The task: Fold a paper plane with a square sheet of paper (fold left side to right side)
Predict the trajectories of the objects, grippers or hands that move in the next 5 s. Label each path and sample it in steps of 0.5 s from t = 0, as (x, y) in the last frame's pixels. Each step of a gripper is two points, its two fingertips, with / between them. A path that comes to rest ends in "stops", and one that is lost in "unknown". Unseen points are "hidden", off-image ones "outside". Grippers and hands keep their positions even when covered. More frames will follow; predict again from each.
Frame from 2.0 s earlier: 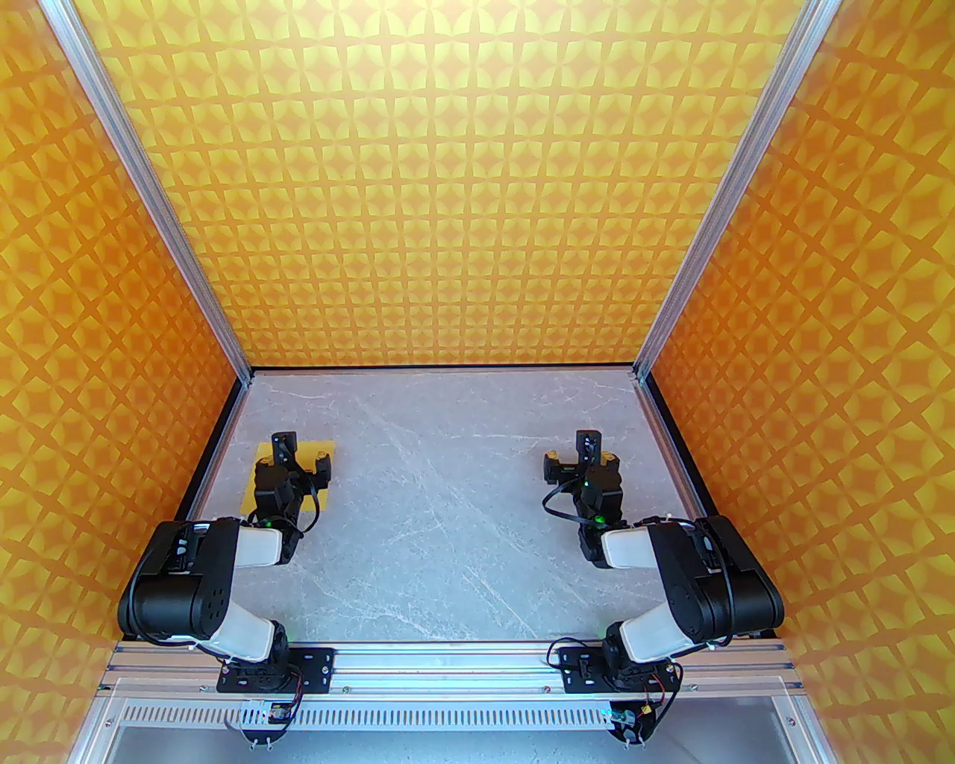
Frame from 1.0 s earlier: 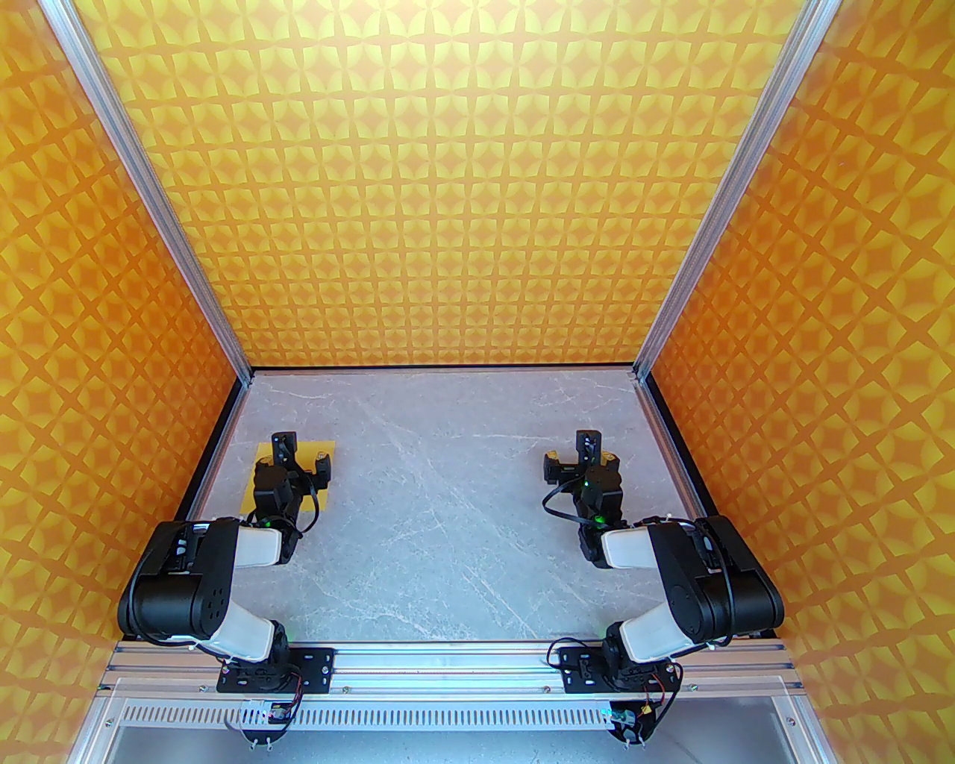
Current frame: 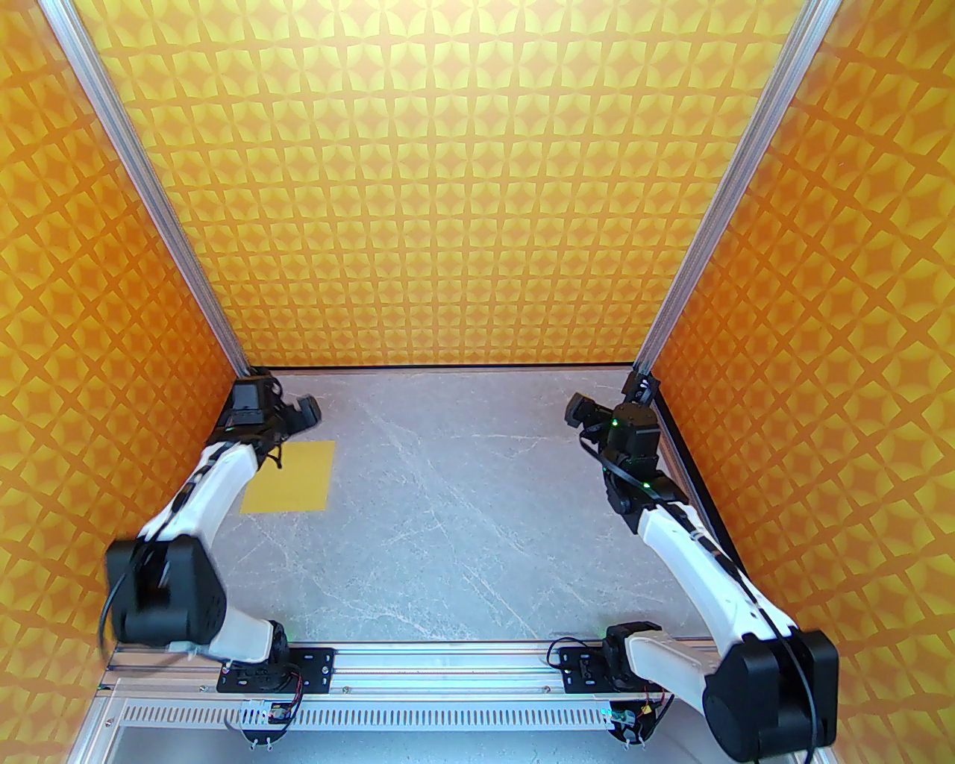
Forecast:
yellow square paper: (289, 477) (289, 477) (370, 473) (412, 479) (421, 480) (422, 480) (424, 480) (433, 479) (433, 479) (433, 479) (440, 476)
left gripper: (303, 403)/(261, 385) (334, 454)/(298, 439) (406, 455)/(372, 440) (444, 456)/(411, 440) (433, 459)/(401, 441) (410, 463)/(378, 441) (393, 465)/(362, 442) (403, 464)/(372, 443) (410, 466)/(381, 447) (415, 470)/(391, 451) (431, 470)/(409, 449)
right gripper: (577, 401)/(630, 401) (552, 419)/(604, 410) (545, 427)/(594, 413) (512, 447)/(555, 428) (491, 460)/(524, 440) (473, 471)/(494, 450) (461, 479)/(472, 457) stops

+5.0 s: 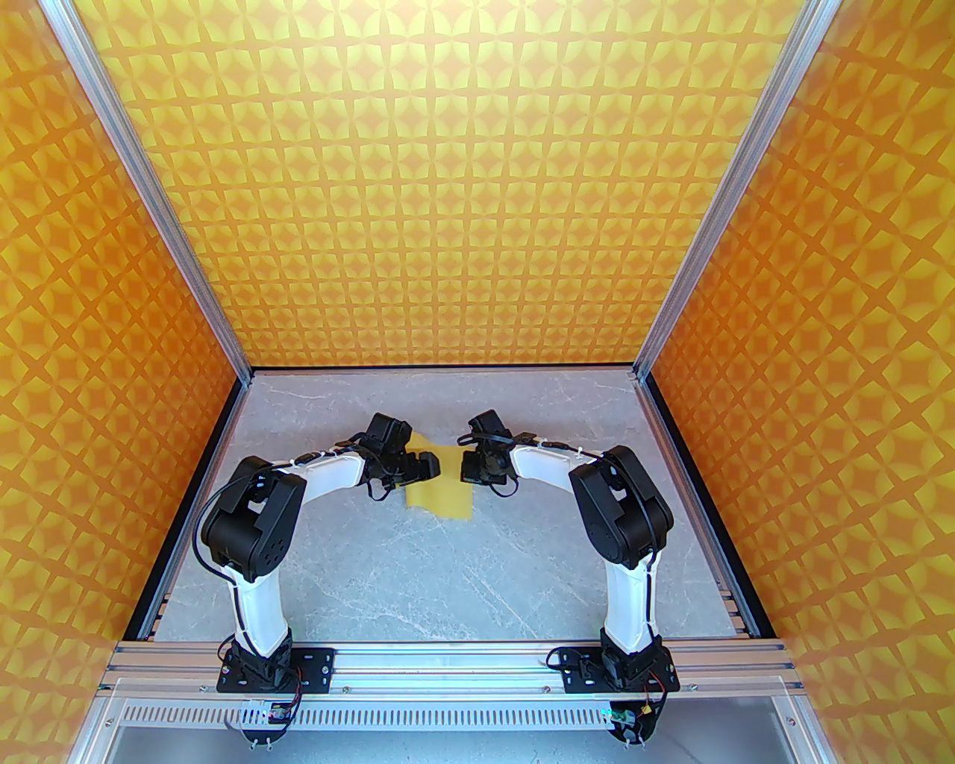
left gripper: (431, 470)/(409, 449) (427, 446)/(403, 430) (433, 451)/(409, 432) (440, 455)/(415, 434) (448, 460)/(422, 440) (451, 461)/(427, 442) (451, 461)/(427, 441) (449, 464)/(427, 443) (446, 471)/(427, 450) (451, 478)/(435, 456) (453, 481)/(438, 459)

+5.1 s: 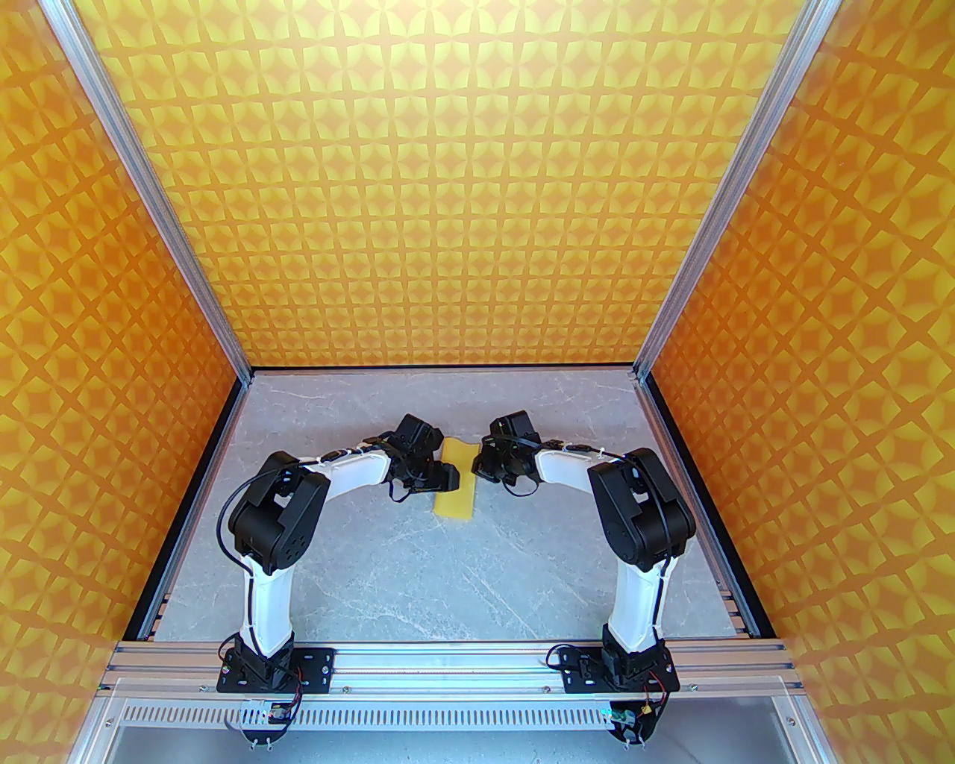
left gripper: (454, 482)/(439, 460) (452, 482)/(439, 460) (451, 482)/(439, 460) (451, 482)/(442, 460) (451, 482)/(442, 460) (451, 482)/(442, 460) (451, 482)/(442, 460) (448, 469)/(440, 450) (444, 453)/(437, 441) (442, 466)/(437, 458) (441, 474)/(438, 470)

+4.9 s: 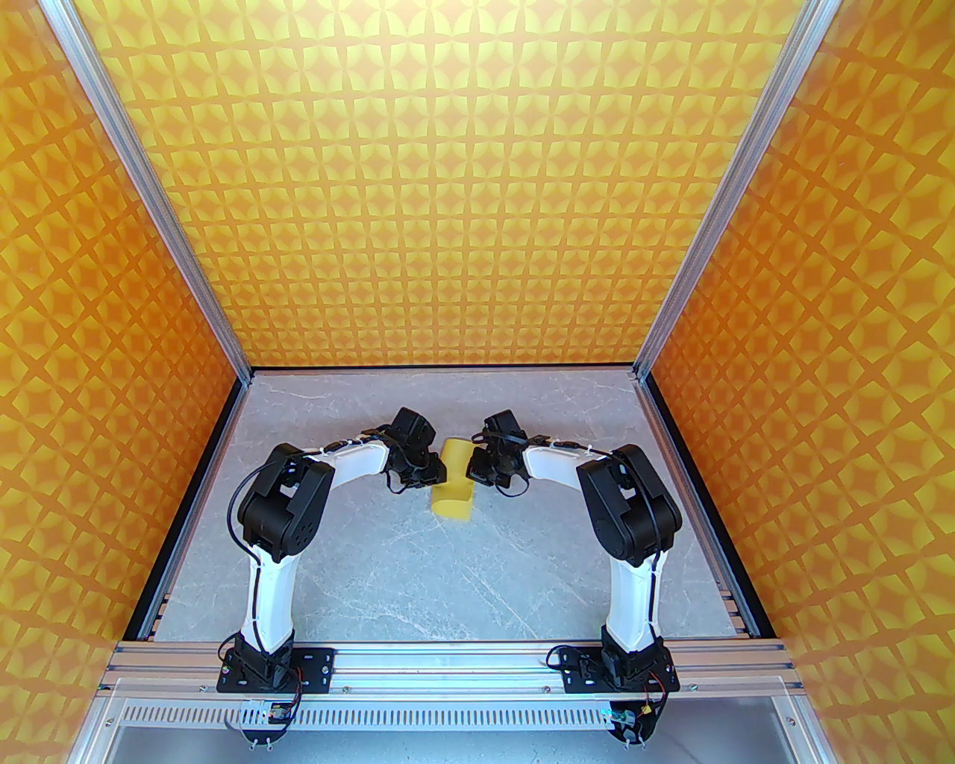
left gripper: (440, 476)/(437, 472) (443, 469)/(440, 464) (448, 457)/(445, 452) (446, 457)/(443, 452) (450, 448)/(447, 443) (444, 444)/(441, 440) (440, 457)/(437, 452) (440, 479)/(437, 475) (437, 498)/(434, 494) (437, 494)/(434, 490) (437, 482)/(434, 477)

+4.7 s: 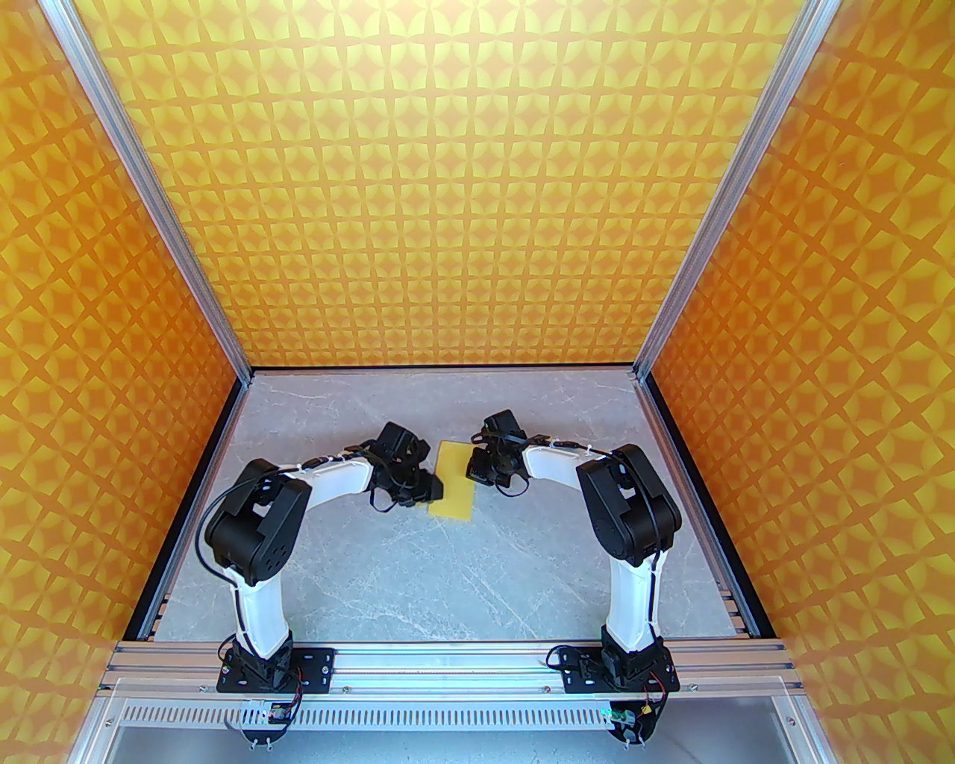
left gripper: (437, 492)/(434, 488) (436, 475)/(433, 470) (436, 457)/(433, 452) (435, 449)/(432, 445) (434, 455)/(431, 451) (433, 462)/(430, 457) stops
right gripper: (469, 476)/(473, 472) (467, 473)/(472, 469) (466, 470)/(470, 466) (462, 467)/(466, 463) (451, 466)/(455, 462) (437, 471)/(442, 466) (428, 484)/(432, 480) (430, 491)/(434, 486) stops

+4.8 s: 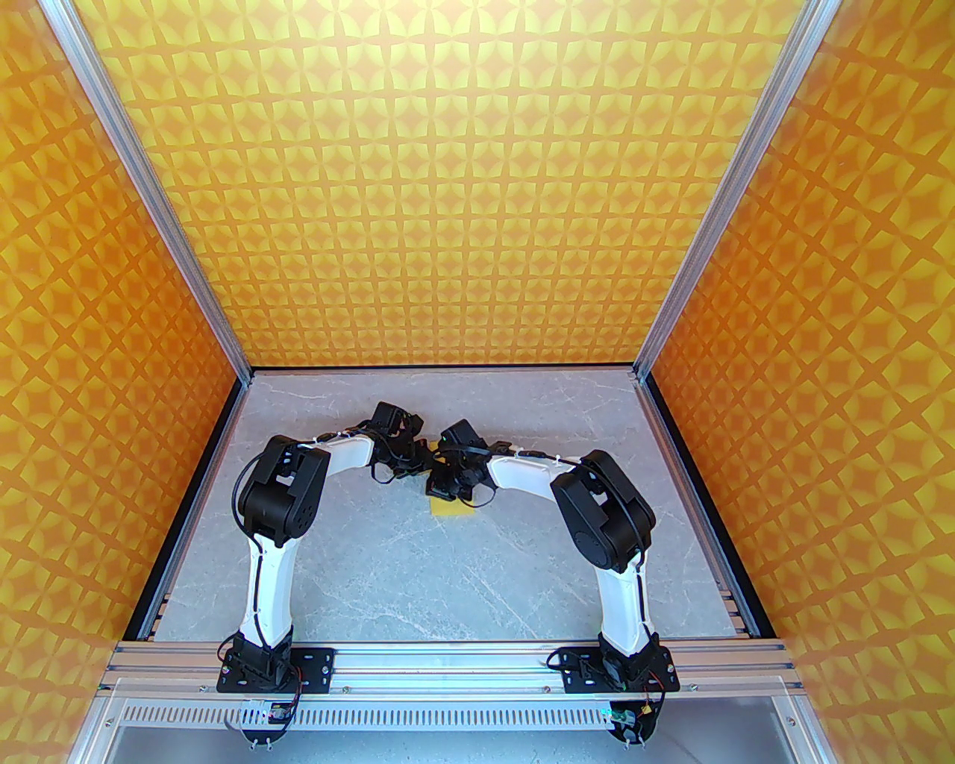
right gripper: (428, 491)/(433, 486) (429, 499)/(434, 494) (431, 507)/(435, 503) (432, 513)/(436, 509) (430, 503)/(434, 499) (425, 482)/(429, 478) (424, 483)/(429, 478) (426, 496)/(431, 492) (429, 502)/(433, 498) stops

